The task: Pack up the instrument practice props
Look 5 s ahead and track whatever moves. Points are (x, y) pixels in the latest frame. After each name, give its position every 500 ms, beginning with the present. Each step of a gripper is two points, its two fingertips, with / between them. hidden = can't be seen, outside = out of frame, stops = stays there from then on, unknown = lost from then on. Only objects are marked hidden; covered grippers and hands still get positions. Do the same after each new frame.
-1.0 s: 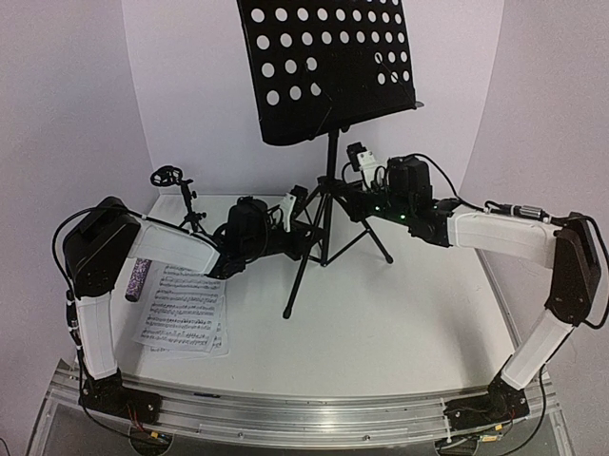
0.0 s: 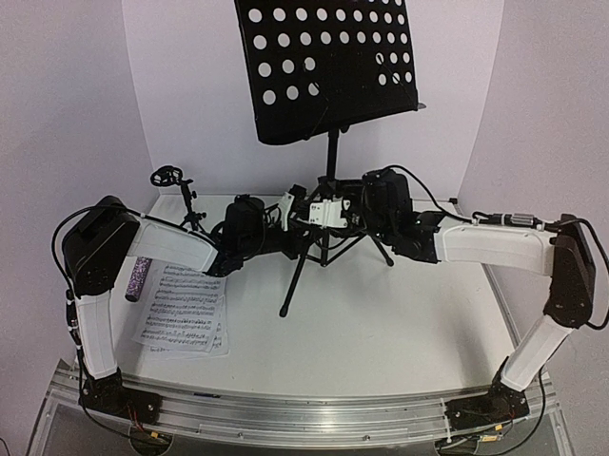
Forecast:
black folding music stand: (332, 138) (331, 137) (330, 137) (327, 131) (328, 123) (324, 112) (333, 109) (340, 118) (341, 120) (343, 100) (348, 114)
robot's left gripper: (318, 231)/(320, 233) (316, 230)/(319, 232) (315, 230)/(317, 232) (309, 223)/(311, 224) (309, 215)/(311, 217) (314, 200)/(316, 200) (316, 198)/(318, 199) (316, 199)/(317, 199) (320, 203)/(321, 204) (337, 178)/(337, 179) (344, 189)/(344, 190)
robot's right gripper: (329, 214)/(332, 183) (376, 213)/(400, 193) (352, 211)/(364, 201) (338, 211)/(339, 210) (335, 207)/(337, 205) (338, 189)/(340, 188) (338, 191)/(340, 190) (338, 194)/(340, 193) (339, 199)/(342, 199) (336, 167)/(339, 166) (343, 179)/(346, 179)

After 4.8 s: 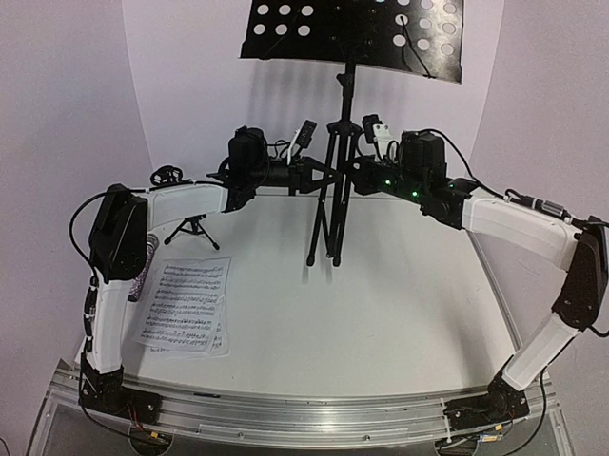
black folding music stand: (348, 93) (348, 138) (343, 183) (331, 231) (317, 271) (311, 278) (309, 273) stops
robot's left gripper: (341, 177)/(341, 178) (333, 225)/(335, 225) (334, 266)/(336, 265) (336, 299)/(337, 297) (319, 328)/(321, 325) (309, 322)/(312, 319) (299, 316)/(312, 298) (274, 320)/(298, 304) (261, 291)/(285, 280) (231, 259)/(255, 264) (143, 244)/(171, 245)
robot's right gripper: (339, 166)/(342, 166) (337, 215)/(340, 216) (334, 256)/(338, 256) (337, 291)/(340, 291) (323, 321)/(327, 321) (316, 316)/(319, 317) (312, 308)/(316, 309) (318, 300)/(322, 301) (287, 287)/(321, 293) (286, 286)/(323, 286) (398, 225)/(432, 230)

